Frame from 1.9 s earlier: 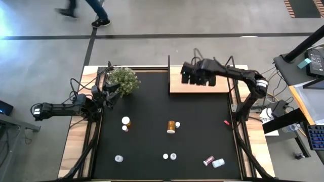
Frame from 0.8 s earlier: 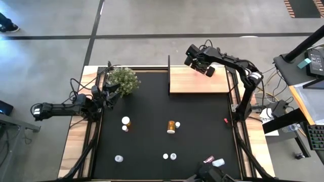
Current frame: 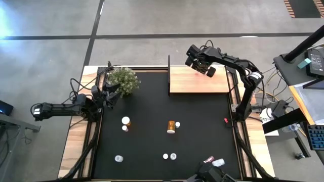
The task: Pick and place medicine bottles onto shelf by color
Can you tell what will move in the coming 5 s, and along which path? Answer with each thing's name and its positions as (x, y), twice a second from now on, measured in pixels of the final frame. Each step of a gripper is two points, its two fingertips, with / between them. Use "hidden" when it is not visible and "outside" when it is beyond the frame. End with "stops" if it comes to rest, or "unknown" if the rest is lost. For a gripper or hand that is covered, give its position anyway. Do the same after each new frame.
right gripper: (194, 71)/(198, 69) (194, 71)/(198, 69) (193, 70)/(199, 68) (193, 69)/(199, 67) (193, 70)/(200, 67) (195, 73)/(201, 69) (196, 76)/(203, 70) (196, 80)/(203, 72) (193, 85)/(201, 77) (191, 90)/(199, 82) (189, 93)/(198, 84)

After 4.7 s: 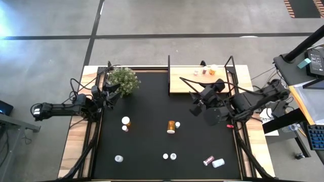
left gripper: (120, 84)/(120, 93) (116, 82)/(116, 89) (111, 80)/(112, 84) (106, 78)/(107, 81) (106, 75)/(107, 78) (124, 97)/(123, 100) (137, 119)/(133, 123) (128, 146)/(118, 146) (123, 154)/(114, 156) (123, 157)/(114, 160) (122, 158)/(116, 161)
right gripper: (189, 93)/(198, 84) (189, 93)/(198, 84) (188, 93)/(197, 85) (185, 95)/(195, 86) (185, 95)/(195, 86) (187, 96)/(196, 87) (189, 98)/(197, 89) (191, 102)/(198, 92) (195, 102)/(201, 91) stops

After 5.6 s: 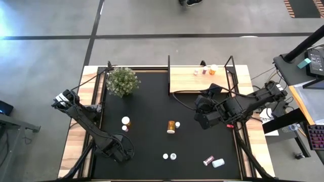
left gripper: (121, 158)/(116, 161) (130, 151)/(125, 155) (142, 136)/(138, 139) (156, 118)/(152, 121) (169, 103)/(165, 107) (175, 105)/(170, 109) (167, 105)/(163, 109) (165, 105)/(160, 108) stops
right gripper: (195, 102)/(201, 92) (196, 102)/(202, 92) (198, 100)/(204, 89) (200, 97)/(207, 87) (201, 95)/(209, 84) stops

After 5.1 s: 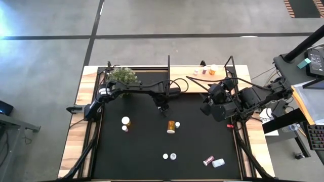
white medicine bottle: (163, 108) (163, 108) (163, 108) (163, 108) (163, 108) (163, 108) (163, 108) (163, 108) (163, 108) (168, 106) (178, 101)
left gripper: (165, 107)/(160, 111) (168, 106)/(160, 111) (169, 106)/(160, 112) (170, 102)/(162, 108) (162, 93)/(154, 99) (154, 87)/(147, 95) (150, 87)/(142, 94) (144, 83)/(136, 92) stops
right gripper: (200, 95)/(209, 84) (200, 95)/(209, 84) (200, 95)/(209, 84) (199, 95)/(208, 85) (191, 98)/(195, 88) (180, 105)/(181, 94) (167, 111)/(169, 100) (163, 113)/(164, 103) (161, 112)/(163, 106) (166, 109)/(167, 103) (176, 101)/(178, 95)

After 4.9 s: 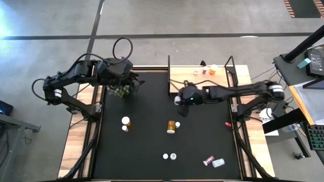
white medicine bottle: (178, 101) hidden hidden hidden hidden hidden (184, 73) stops
left gripper: (145, 81)/(136, 90) (144, 80)/(136, 89) (144, 79)/(136, 88) (142, 77)/(134, 86) (141, 75)/(134, 84) (141, 75)/(134, 84) (141, 75)/(134, 84) (141, 75)/(134, 84) (142, 77)/(135, 86) (142, 82)/(134, 90) (142, 84)/(134, 92)
right gripper: (176, 104)/(177, 98) (179, 92)/(182, 87) (183, 81)/(187, 76) (182, 74)/(186, 71) (182, 75)/(186, 71) (181, 74)/(188, 69) (184, 78)/(189, 71) (190, 93)/(194, 84) (188, 120)/(189, 109) (182, 128)/(182, 118) (177, 129)/(178, 120)

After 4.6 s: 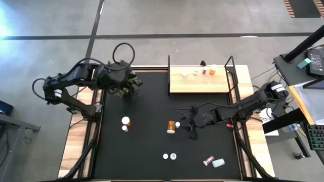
small white-capped bottle: (177, 125) (177, 125) (177, 125) (178, 124) (189, 109) (200, 94) (208, 81) (207, 81) hidden hidden hidden
left gripper: (142, 83)/(134, 91) (142, 84)/(134, 92) (142, 84)/(134, 92) (142, 84)/(134, 92) (137, 79)/(130, 89) (131, 74)/(127, 85) (126, 70)/(123, 82) (121, 67)/(117, 79) stops
right gripper: (180, 128)/(181, 118) (177, 129)/(178, 120) (176, 128)/(177, 121) (176, 127)/(177, 122) (187, 112)/(189, 107) (198, 96)/(201, 92) (206, 83)/(210, 80) (204, 82)/(208, 79) stops

